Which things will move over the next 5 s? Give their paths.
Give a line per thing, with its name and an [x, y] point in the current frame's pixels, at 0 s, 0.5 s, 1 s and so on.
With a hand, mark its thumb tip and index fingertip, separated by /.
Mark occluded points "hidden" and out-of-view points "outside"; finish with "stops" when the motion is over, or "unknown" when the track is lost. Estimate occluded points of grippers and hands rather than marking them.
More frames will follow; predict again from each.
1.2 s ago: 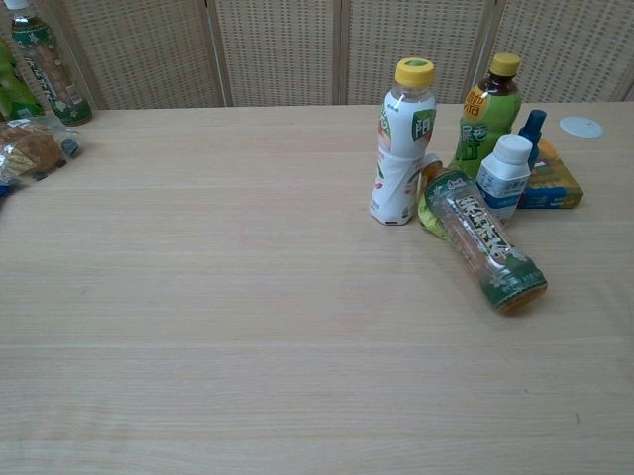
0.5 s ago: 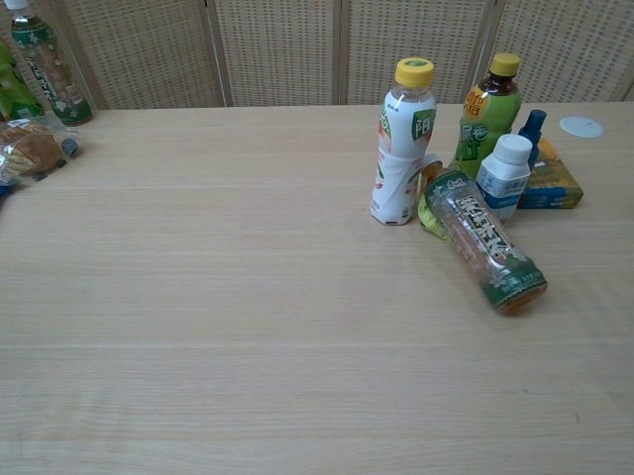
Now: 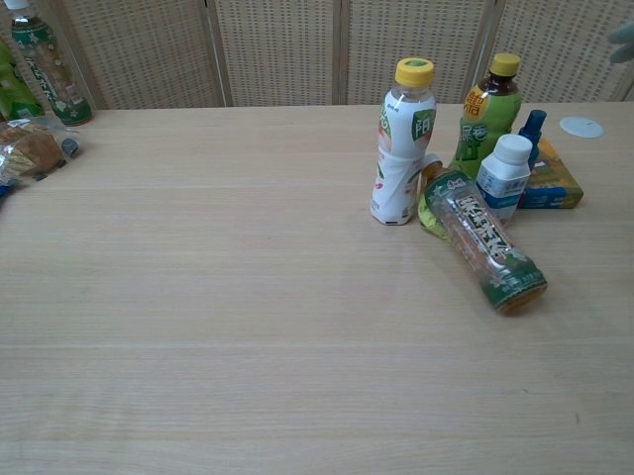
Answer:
clear jasmine tea bottle with white cap: [482, 238] [482, 238] [482, 238] [482, 238] [482, 238] [482, 238] [484, 238] [510, 225] [516, 252] [515, 289] [515, 289]
white pill bottle with blue label: [503, 179] [503, 179] [503, 179] [503, 179] [503, 179] [503, 179] [503, 179] [518, 173] stops
small dark blue spray bottle: [524, 151] [524, 151] [524, 151] [524, 151] [524, 151] [524, 151] [524, 151] [537, 139] [539, 140] [537, 145] [537, 145]
yellow and blue box: [546, 176] [546, 176] [546, 176] [546, 176] hidden hidden [546, 176] [551, 175] [552, 171] [553, 165] [553, 165]
five-fingered robot hand: [632, 170]/[607, 38] [589, 224]/[531, 91] [540, 256]/[467, 129] [503, 267]/[424, 147] [471, 272]/[385, 161] [456, 266]/[366, 168] [474, 271]/[392, 187] [547, 247]/[473, 164] [564, 259]/[492, 192] [564, 283]/[493, 236] [612, 308]/[511, 217]

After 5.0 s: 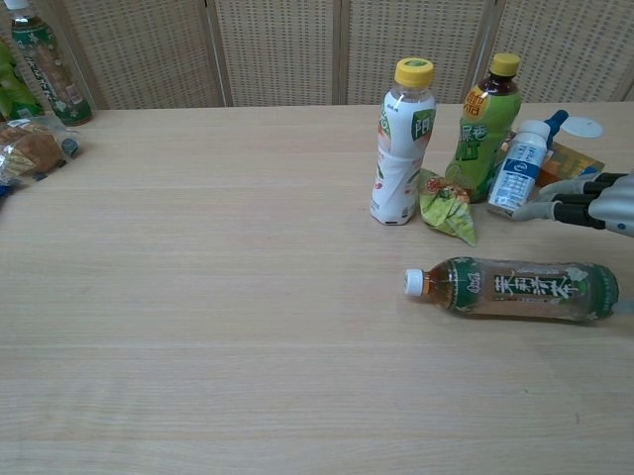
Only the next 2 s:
clear jasmine tea bottle with white cap: [515, 289] [514, 285] [523, 290] [536, 218] [560, 25]
five-fingered robot hand: [612, 308]/[511, 217] [570, 332]/[481, 240] [542, 321]/[498, 265] [555, 252]/[517, 188] [580, 58]/[539, 0]

